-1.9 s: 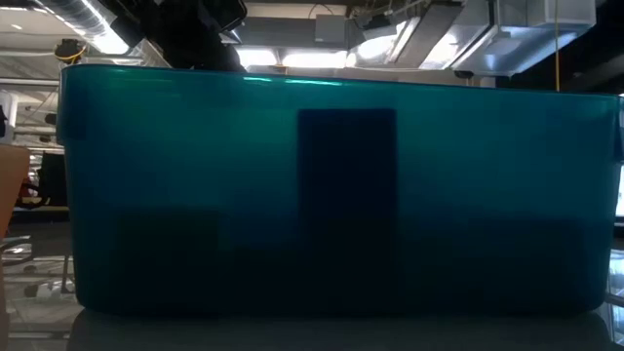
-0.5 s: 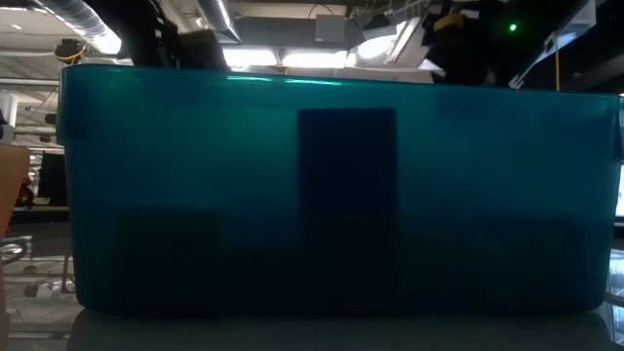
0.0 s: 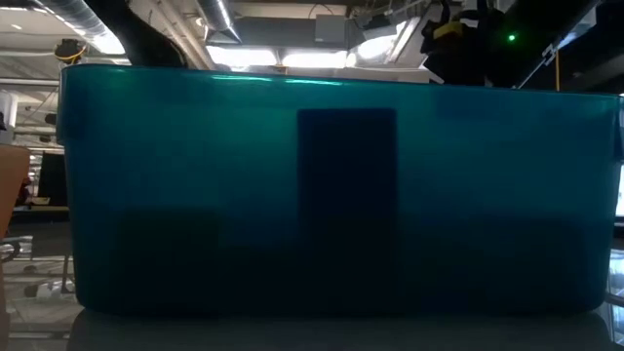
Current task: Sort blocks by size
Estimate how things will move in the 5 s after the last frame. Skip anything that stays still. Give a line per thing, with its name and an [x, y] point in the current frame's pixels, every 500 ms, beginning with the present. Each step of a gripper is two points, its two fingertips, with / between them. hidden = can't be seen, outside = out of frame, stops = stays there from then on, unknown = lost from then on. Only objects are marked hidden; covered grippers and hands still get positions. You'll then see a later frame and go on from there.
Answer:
left gripper: [224, 210]/[190, 213] [222, 213]/[193, 214] [229, 197]/[200, 199] [225, 208]/[197, 211] [212, 222]/[193, 224] [217, 174]/[201, 176] outside outside outside outside outside

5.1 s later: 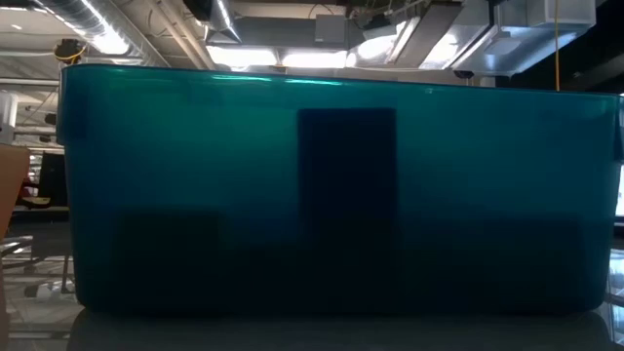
left gripper: outside [227, 17]/[216, 3] [227, 23]/[216, 10] [230, 27]/[215, 4] [231, 27]/[215, 3] [219, 59]/[216, 38] [211, 138]/[192, 134] [210, 184]/[183, 185] [210, 219]/[180, 222] [209, 223]/[182, 226] [208, 226]/[184, 229]
right gripper: outside outside outside outside outside outside [583, 51]/[585, 2] [567, 50]/[576, 8] [546, 49]/[565, 15] stops

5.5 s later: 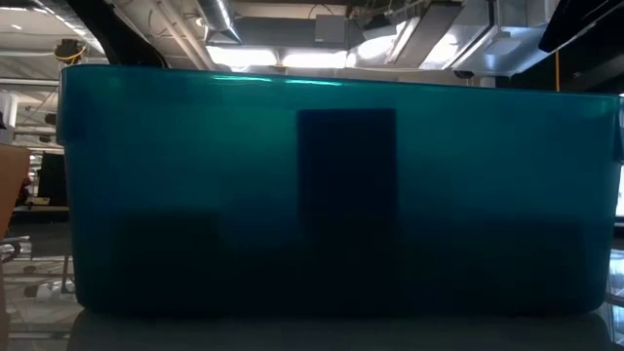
red block: hidden hidden hidden hidden [253, 21] [265, 16] [277, 13] [278, 7] [279, 7] [318, 10] [451, 5]
left gripper: [207, 229]/[185, 232] [205, 229]/[189, 232] [211, 180]/[196, 183] [225, 119]/[214, 116] [241, 55]/[235, 44] [256, 24]/[254, 11] [266, 19]/[266, 8] [269, 14]/[269, 4] [270, 13]/[268, 2] [255, 24]/[245, 4] [201, 57]/[182, 22]
right gripper: [539, 47]/[560, 12] [537, 47]/[558, 12] [514, 28]/[528, 2] [443, 34]/[448, 6] [361, 45]/[354, 13] [308, 33]/[305, 6] [295, 12]/[297, 0] [292, 9]/[294, 0] [293, 4]/[291, 0] [326, 7]/[323, 0] [453, 14]/[450, 0]

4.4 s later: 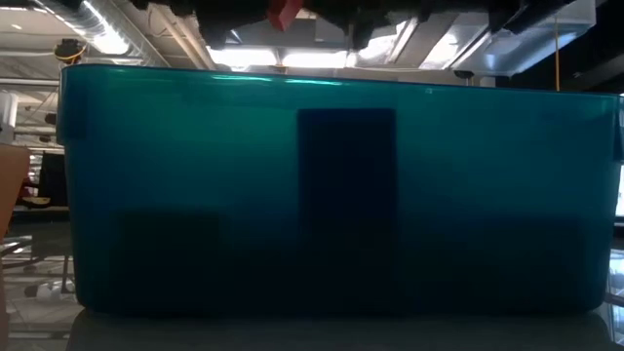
red block: [285, 11] [451, 5] hidden hidden hidden hidden hidden hidden hidden hidden hidden
left gripper: [268, 17]/[261, 0] [201, 54]/[181, 19] [203, 68]/[185, 38] [205, 71]/[187, 41] [208, 75]/[186, 49] [200, 110]/[177, 91] [200, 170]/[173, 170] [199, 207]/[171, 210] [197, 221]/[173, 224] [194, 228]/[175, 231] [199, 194]/[184, 196]
right gripper: [294, 6]/[291, 0] [453, 14]/[450, 0] outside outside outside outside [503, 62]/[496, 34] [473, 89]/[453, 73] [469, 103]/[450, 87] [469, 114]/[452, 98] [461, 109]/[447, 93]

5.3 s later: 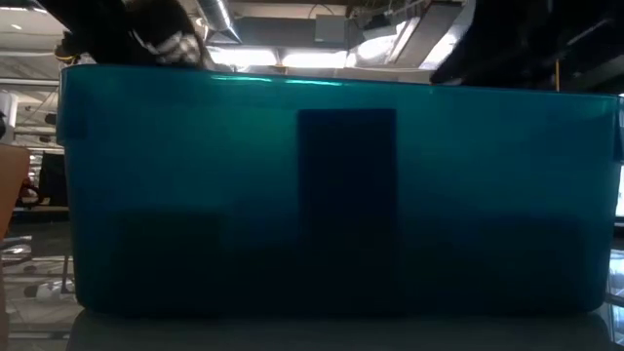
red block: hidden [236, 51] [237, 8] [258, 8] [259, 2] [259, 2] [260, 3] [281, 4] [302, 4] hidden hidden
left gripper: [207, 146]/[193, 146] [236, 59]/[229, 43] [230, 16]/[226, 3] [251, 16]/[248, 5] [253, 9]/[250, 0] [253, 9]/[250, 0] [255, 12]/[249, 0] [238, 37]/[225, 13] [215, 59]/[200, 27] stops
right gripper: [444, 98]/[429, 80] [365, 72]/[347, 45] [293, 35]/[297, 0] [283, 5]/[289, 0] [285, 0]/[291, 0] outside outside outside outside outside outside

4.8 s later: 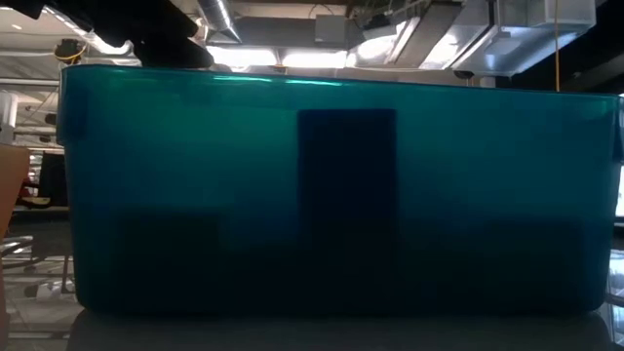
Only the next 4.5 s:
left gripper: [215, 60]/[198, 28] [219, 62]/[205, 32] [224, 64]/[213, 35] [229, 68]/[217, 41] [232, 76]/[219, 53] [230, 106]/[212, 92] [228, 137]/[205, 132] [226, 166]/[199, 169] [224, 194]/[196, 197] [222, 222]/[193, 224]
right gripper: outside outside outside outside outside outside outside [473, 123]/[498, 133] [476, 130]/[502, 139] [478, 137]/[505, 144]

